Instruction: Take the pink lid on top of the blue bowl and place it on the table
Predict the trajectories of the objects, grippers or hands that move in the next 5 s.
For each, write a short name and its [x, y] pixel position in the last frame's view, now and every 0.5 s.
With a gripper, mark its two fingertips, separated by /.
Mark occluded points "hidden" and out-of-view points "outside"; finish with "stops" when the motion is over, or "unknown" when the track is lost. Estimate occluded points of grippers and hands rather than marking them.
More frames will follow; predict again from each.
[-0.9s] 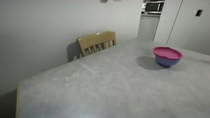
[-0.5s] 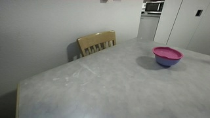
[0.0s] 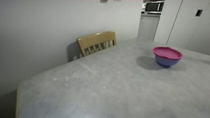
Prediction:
gripper: outside outside [209, 24]/outside [195, 31]/[201, 37] [184, 35]/[190, 42] [184, 39]/[186, 44] [180, 45]/[178, 51] [171, 51]/[168, 57] [164, 53]/[162, 59] [162, 54]/[161, 58] [162, 55]/[162, 56]

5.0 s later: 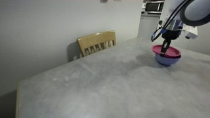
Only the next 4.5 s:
pink lid: [166, 51] [165, 50] [161, 43] [151, 44] [143, 51] [139, 61] [136, 74] [135, 79] stops
gripper: [162, 55]/[162, 56] [162, 53]/[161, 54] [158, 45]/[158, 46] [148, 45]/[148, 47] [138, 53]/[137, 54] [133, 63]/[132, 64] [125, 76]/[123, 77] [123, 81]/[119, 83] [125, 65]/[112, 70] [140, 42]/[122, 51]

